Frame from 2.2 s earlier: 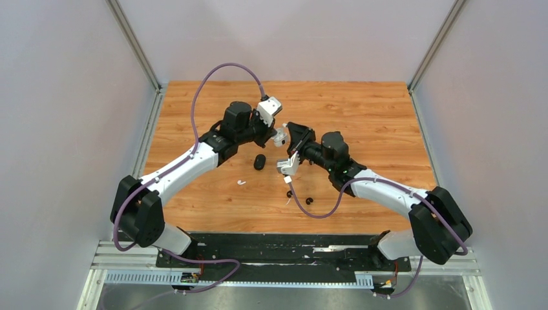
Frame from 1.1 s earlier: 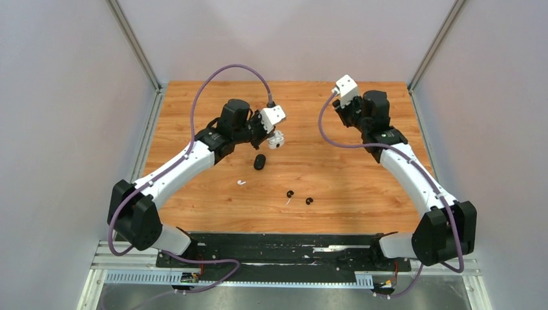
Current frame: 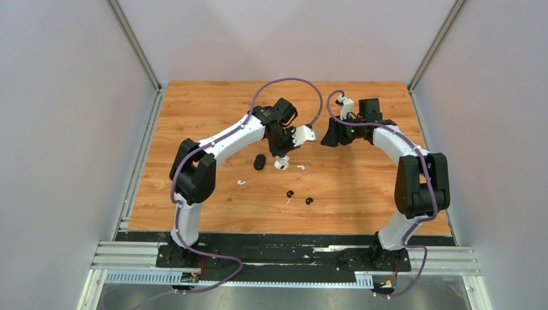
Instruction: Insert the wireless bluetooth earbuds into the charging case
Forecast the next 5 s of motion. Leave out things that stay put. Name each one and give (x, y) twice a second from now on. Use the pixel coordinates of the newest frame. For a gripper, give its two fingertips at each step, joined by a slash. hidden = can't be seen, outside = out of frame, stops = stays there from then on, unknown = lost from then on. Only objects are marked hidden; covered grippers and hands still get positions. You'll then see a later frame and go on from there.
white charging case: (281, 163) (264, 154) (254, 151) (254, 152) (255, 151) (256, 151) (263, 145) (255, 151) stops
white earbud: (301, 167) (306, 168) (309, 169) (309, 169) (307, 168) (302, 166) (301, 164) (301, 164) (301, 164) hidden (299, 180)
robot's left gripper: (283, 156)/(283, 156) (263, 146)/(263, 146) (252, 144)/(252, 144) (252, 145)/(252, 145) (252, 144)/(252, 144) (253, 144)/(253, 144) (261, 139)/(261, 139) (251, 145)/(251, 145) (250, 147)/(250, 147) stops
robot's right gripper: (321, 143)/(329, 140) (321, 147)/(325, 145) (312, 161)/(313, 152) (311, 169)/(309, 162) (310, 170)/(309, 166) (306, 164)/(306, 163) (300, 136)/(301, 133) (301, 156)/(303, 148) (305, 172)/(304, 162) (300, 176)/(298, 167) (303, 186)/(302, 177)

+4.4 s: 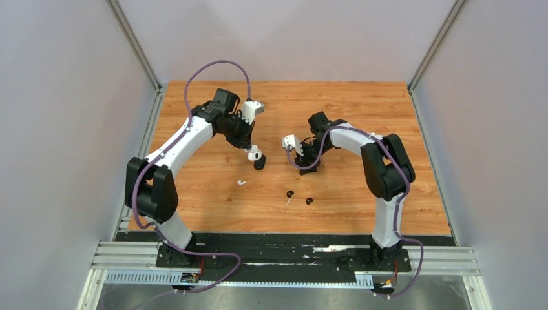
white earbud: hidden (299, 180) (299, 179) (299, 179) (299, 179) (299, 179) (299, 178) (300, 175) (302, 165) (303, 158) (302, 158)
robot's right gripper: (300, 174)/(299, 166) (301, 185)/(300, 177) (298, 172)/(305, 165) (298, 186)/(306, 185) (300, 175)/(307, 176) (298, 176)/(306, 178) (299, 182)/(305, 184) (301, 176)/(304, 176) (303, 158)/(305, 156) (306, 150)/(312, 146) (304, 156)/(311, 154)

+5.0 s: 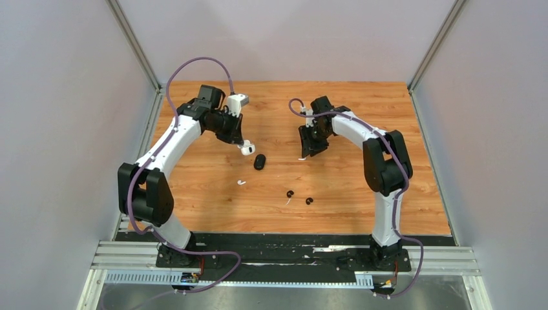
white charging case: (247, 148) (246, 148) (246, 148) (246, 148) (247, 148) (255, 148) (273, 141) (275, 141) (276, 141) (278, 138) (278, 136)
white earbud: (302, 158) (302, 158) (302, 158) (302, 158) (301, 155) (296, 134) (290, 123) (286, 129) stops
robot's left gripper: (242, 143)/(242, 143) (240, 143)/(240, 143) (240, 143)/(240, 143) (240, 143)/(240, 143) (241, 144)/(241, 144) (250, 142)/(250, 142) (273, 137)/(273, 137) (276, 139)/(276, 139) (276, 134)/(276, 134) (278, 129)/(278, 129) (278, 129)/(278, 129)
robot's right gripper: (304, 156)/(311, 155) (304, 159)/(309, 158) (303, 156)/(307, 156) (302, 156)/(308, 156) (304, 157)/(305, 157) (300, 121)/(301, 120) (292, 125)/(292, 123) (290, 136)/(290, 135) (284, 139)/(283, 138) (284, 135)/(284, 133) (285, 133)/(285, 132)

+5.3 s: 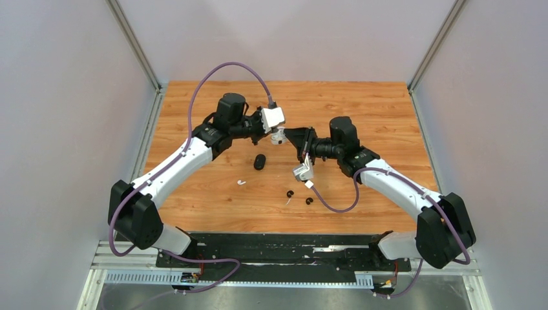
white charging case: (278, 136) (277, 138) (278, 138) (278, 139) (278, 140) (276, 138) (260, 133) (222, 125) (213, 135) (210, 144) (209, 148)
white earbud: (283, 132) (281, 134) (281, 134) (280, 135) (280, 136) (278, 136) (262, 131) (223, 123) (215, 132) (211, 142) (211, 145)
robot's left gripper: (278, 129)/(278, 129) (278, 131)/(278, 131) (279, 132)/(279, 132) (277, 131)/(277, 131) (276, 130)/(276, 130) (275, 127)/(275, 127) (264, 128)/(264, 128) (216, 120)/(216, 120) (205, 129)/(205, 129) (203, 139)/(203, 139) (202, 143)/(202, 143)
robot's right gripper: (285, 133)/(285, 132) (284, 136)/(283, 135) (284, 138)/(283, 137) (284, 138)/(283, 137) (284, 137)/(283, 136) (290, 142)/(281, 133) (291, 127)/(290, 101) (269, 141)/(272, 120) (255, 165)/(251, 148) (245, 176)/(240, 161) (245, 179)/(239, 164)

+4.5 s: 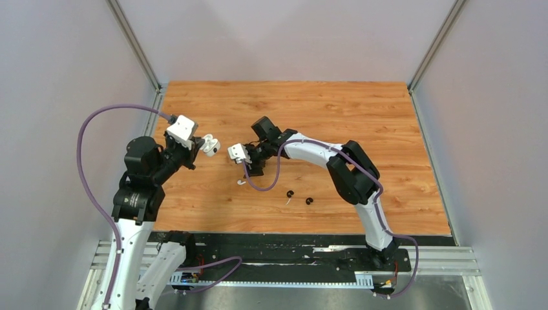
white charging case: (210, 145) (209, 148) (209, 151) (210, 153) (212, 155) (212, 156) (211, 156) (211, 156) (213, 156) (223, 154) (232, 152)
white earbud: (211, 142) (211, 145) (211, 148) (212, 151) (214, 152) (213, 153) (213, 154) (213, 154) (215, 154) (224, 152) (233, 150)
white earbud: (241, 182) (241, 182) (241, 182) hidden (240, 186) (239, 185) (239, 184) (239, 183) (240, 179) (251, 155) (260, 135)
robot's left gripper: (203, 139)/(203, 139) (202, 143)/(202, 143) (201, 144)/(201, 144) (202, 147)/(202, 147) (204, 148)/(204, 148) (205, 150)/(205, 150) (205, 150)/(205, 150) (205, 151)/(205, 151) (205, 151)/(205, 151) (211, 151)/(211, 151) (230, 145)/(230, 145)
robot's right gripper: (245, 176)/(239, 161) (245, 179)/(239, 164) (241, 187)/(234, 173) (242, 189)/(236, 176) (244, 188)/(242, 180) (242, 186)/(240, 178) (242, 186)/(241, 179) (241, 187)/(239, 179) (240, 184)/(239, 182) (247, 174)/(247, 173) (259, 134)/(259, 132)

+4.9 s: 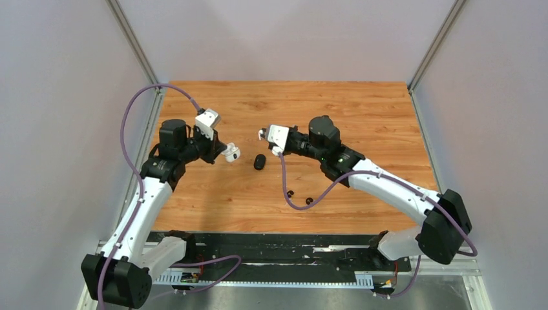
white charging case: (231, 152) (234, 149) (236, 146) stops
white earbud: (260, 134) (254, 137) (248, 139) (242, 142) (238, 142) (237, 143) (236, 144) (235, 144) (235, 143) (235, 143) hidden
robot's left gripper: (226, 146)/(226, 146) (242, 142)/(242, 142) (237, 138)/(237, 138) stops
robot's right gripper: (261, 135)/(261, 133) (251, 139)/(251, 137) (246, 139)/(246, 138) (240, 145)/(241, 144) (239, 144)/(239, 142) (237, 146)/(237, 145) stops

